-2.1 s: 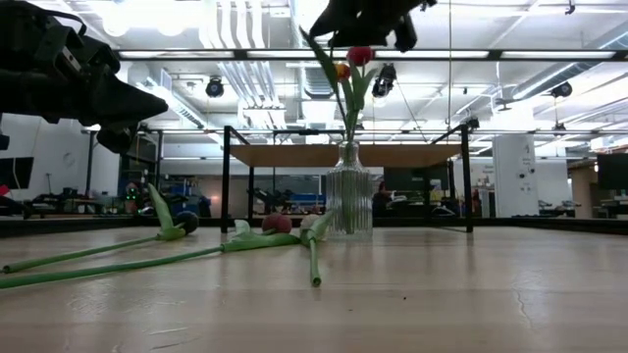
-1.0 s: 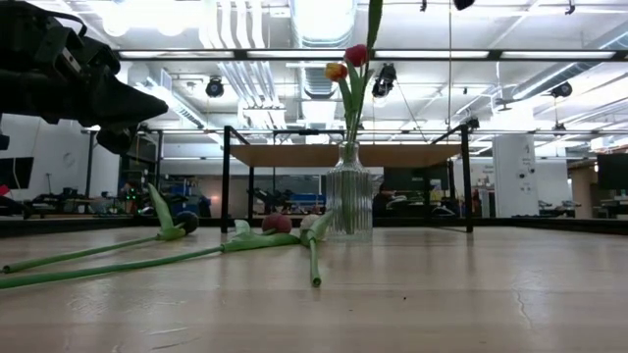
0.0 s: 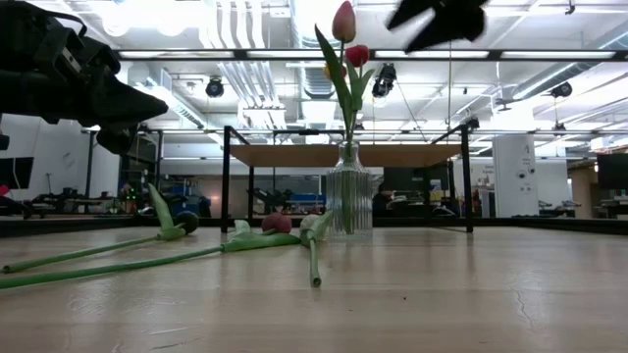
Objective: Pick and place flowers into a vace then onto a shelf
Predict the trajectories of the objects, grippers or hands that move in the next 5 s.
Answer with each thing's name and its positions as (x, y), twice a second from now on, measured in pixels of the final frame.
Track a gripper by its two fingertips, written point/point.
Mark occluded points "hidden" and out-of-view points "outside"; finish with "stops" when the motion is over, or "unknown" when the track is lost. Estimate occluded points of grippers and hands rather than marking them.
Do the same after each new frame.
robot's left gripper: (163, 114)/(162, 113) (163, 114)/(162, 113) (164, 111)/(163, 110) (165, 112)/(165, 111) (165, 112)/(165, 111) (173, 98)/(170, 77) outside outside (189, 75)/(209, 53) (191, 111)/(219, 97) (164, 127)/(199, 116)
robot's right gripper: (391, 32)/(406, 53) (436, 91)/(443, 107) (399, 5)/(397, 25) (431, 40)/(431, 41) (477, 37)/(477, 37) (483, 35)/(483, 35) (482, 40)/(482, 40) (480, 52)/(480, 52) stops

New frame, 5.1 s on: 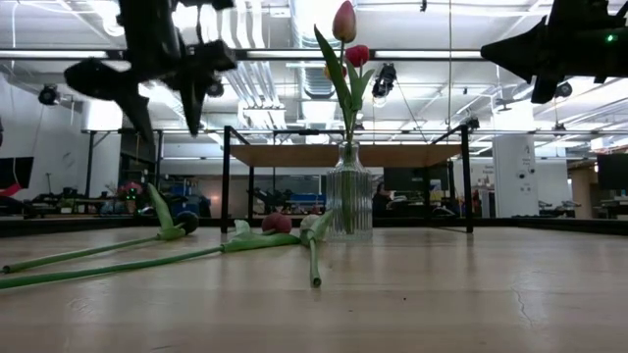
dark purple tulip: (122, 243) (122, 243) (121, 243) (115, 242) (109, 240) (110, 240) (110, 239) (125, 157) (137, 91) hidden hidden
robot's left gripper: (157, 142)/(194, 133) (159, 225)/(200, 211) (146, 236)/(186, 223) (139, 242)/(146, 240) (133, 245)/(136, 244) (125, 255)/(145, 252) (134, 249)/(134, 249) (168, 159)/(168, 159) (193, 47)/(193, 47) outside outside

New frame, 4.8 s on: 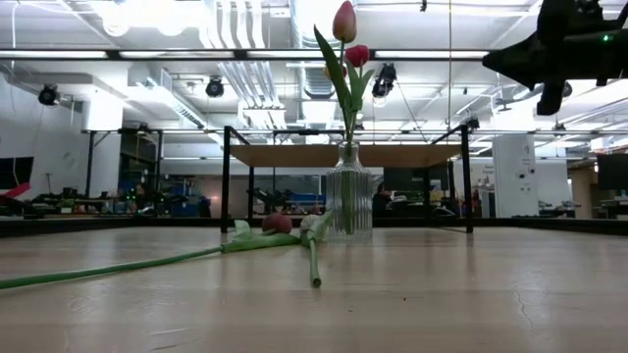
robot's right gripper: (482, 61)/(482, 61) (482, 62)/(482, 62) (483, 63)/(483, 63) (484, 57)/(484, 57) (487, 34)/(487, 34) (486, 35)/(486, 35) (485, 37)/(485, 37) stops

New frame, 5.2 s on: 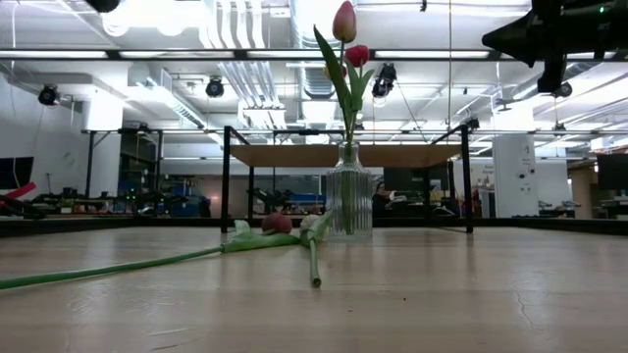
robot's left gripper: outside outside outside outside (262, 63)/(287, 44) (243, 150)/(272, 136) (244, 195)/(272, 180) (251, 203)/(278, 188) (251, 240)/(280, 231) (262, 205)/(293, 195) (239, 210)/(271, 203)

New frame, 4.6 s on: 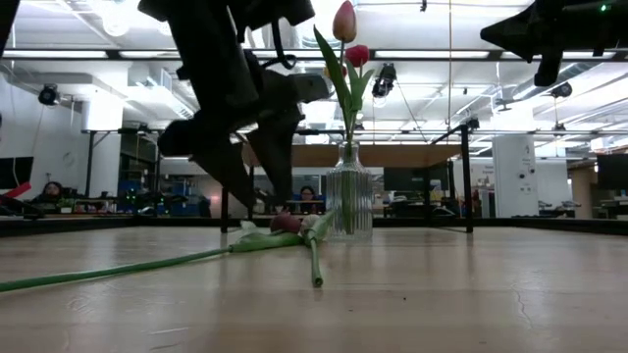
dusky red long-stemmed tulip: (186, 257) (186, 257) (186, 257) (184, 256) (178, 254) (171, 246) (181, 140) (180, 59) (192, 9) hidden hidden
robot's left gripper: (255, 198)/(285, 189) (245, 214)/(279, 205) (231, 235)/(266, 225) (233, 261)/(268, 254) (232, 258)/(244, 256) (234, 230)/(234, 230) (247, 133)/(247, 133) (245, 43)/(245, 43) outside outside outside

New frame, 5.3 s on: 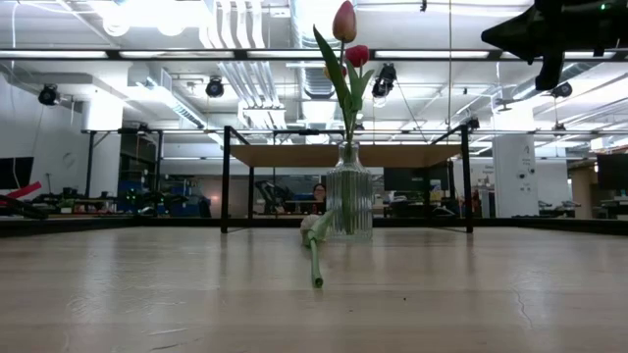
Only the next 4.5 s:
robot's right gripper: (482, 36)/(482, 36) (482, 36)/(482, 36) (480, 33)/(480, 33) (485, 33)/(485, 33) (492, 68)/(492, 68) stops

